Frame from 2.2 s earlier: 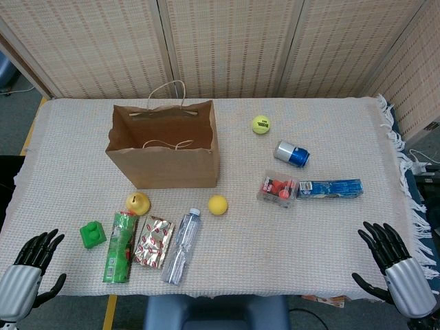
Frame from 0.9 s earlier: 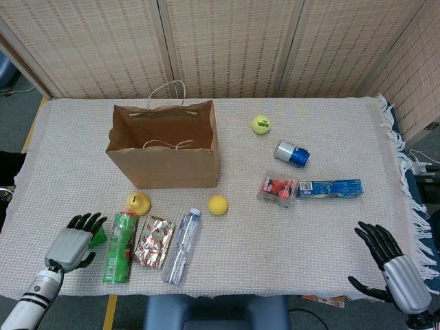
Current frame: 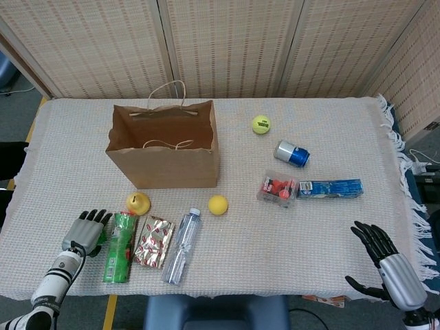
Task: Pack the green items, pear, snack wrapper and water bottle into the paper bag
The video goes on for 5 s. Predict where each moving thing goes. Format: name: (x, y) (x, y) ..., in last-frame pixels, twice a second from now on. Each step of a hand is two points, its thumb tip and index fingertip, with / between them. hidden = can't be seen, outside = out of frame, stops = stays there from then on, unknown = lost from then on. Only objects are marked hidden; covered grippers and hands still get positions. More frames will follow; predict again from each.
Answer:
green toy block: (94, 234) (82, 213) (66, 186) (105, 138) (163, 129) (181, 130) hidden (181, 148) stops
left hand: (100, 246)/(112, 214) (89, 221)/(94, 196) (73, 190)/(71, 175) (112, 143)/(109, 125) (170, 135)/(170, 118) (185, 138)/(187, 113) (154, 150)/(157, 125) (100, 188)/(109, 180) (101, 235)/(113, 223) (136, 255)/(148, 247) (131, 245)/(142, 234)
right hand: (346, 277)/(351, 228) (346, 278)/(351, 228) (346, 278)/(350, 229) (343, 281)/(345, 230) (343, 281)/(345, 230) (344, 280)/(346, 229) (343, 280)/(345, 229) (341, 281)/(342, 231) (338, 282)/(338, 231) stops

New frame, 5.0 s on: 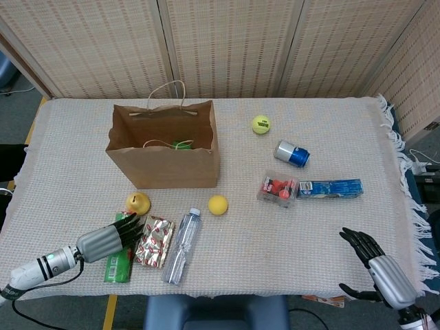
green toy block: (181, 148) (181, 148) (181, 148) (181, 148) (181, 148) (181, 148) (181, 148) hidden (170, 150) stops
green chips can: (122, 247) (117, 251) (108, 246) (85, 212) (59, 152) (91, 124) (170, 133) (181, 136) hidden hidden hidden
left hand: (131, 245)/(142, 234) (127, 243)/(137, 234) (117, 238)/(126, 230) (83, 211)/(92, 191) (58, 163)/(60, 128) (104, 138)/(98, 105) (168, 150)/(168, 117) (172, 153)/(168, 115) (114, 148)/(118, 131) (85, 190)/(93, 183) (118, 229)/(133, 202)

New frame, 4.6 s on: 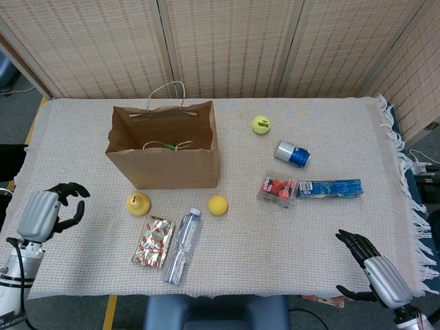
yellow pear: (137, 204) (137, 204) (137, 204) hidden (135, 208) (99, 189) (66, 165) (81, 136) (147, 134) (171, 142) (160, 148)
left hand: (82, 201)/(89, 195) (127, 236)/(144, 204) (153, 228)/(175, 200) (150, 217)/(170, 190) (136, 219)/(148, 200) (102, 200)/(109, 179) (72, 175)/(71, 152) (90, 145)/(84, 120) (153, 145)/(152, 120) (154, 149)/(157, 119) (122, 185)/(127, 167)

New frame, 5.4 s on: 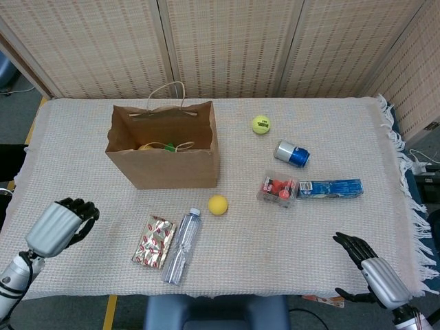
foil snack wrapper: (154, 242) (154, 242) (154, 242) (154, 242) (155, 242) (157, 241) (162, 237) (154, 229) (144, 221) (93, 184) (113, 143)
left hand: (93, 220)/(98, 215) (106, 259)/(114, 222) (125, 267)/(132, 231) (136, 270)/(142, 235) (145, 270)/(151, 235) (154, 268)/(161, 233) (160, 262)/(167, 228) (153, 250)/(158, 222) (142, 237)/(146, 217) (93, 196)/(87, 177) (112, 158)/(106, 134)

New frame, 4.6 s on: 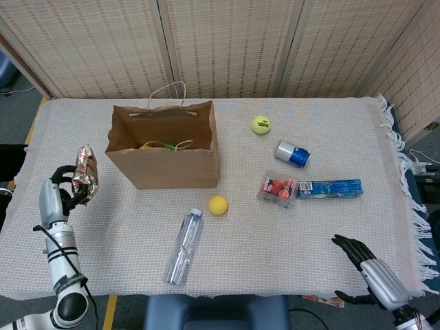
foil snack wrapper: (85, 175) (120, 135) (168, 129) (188, 153) (198, 148) (202, 146) stops
left hand: (86, 187)/(78, 168) (119, 151)/(113, 126) (168, 144)/(168, 120) (186, 147)/(181, 105) (151, 153)/(154, 139) (128, 185)/(137, 172) (147, 240)/(159, 229) (173, 265)/(187, 260) (185, 266)/(199, 262) (191, 268)/(206, 265) (184, 272)/(196, 269)

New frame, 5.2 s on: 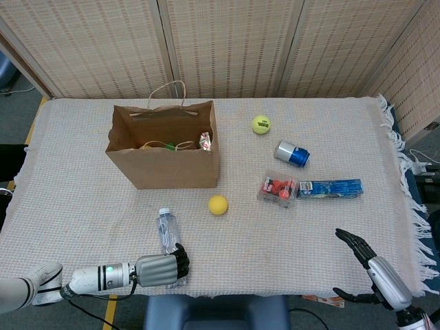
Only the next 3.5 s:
foil snack wrapper: (202, 146) (202, 146) (202, 146) (201, 149) (195, 159) (200, 152) stops
clear water bottle: (171, 249) (129, 219) (112, 151) (155, 138) (184, 144) (181, 151) stops
left hand: (177, 274)/(188, 270) (142, 244)/(153, 233) (119, 170)/(124, 136) (161, 154)/(161, 120) (191, 157)/(195, 124) (193, 160)/(195, 120) (143, 178)/(143, 139) (72, 234)/(66, 195)

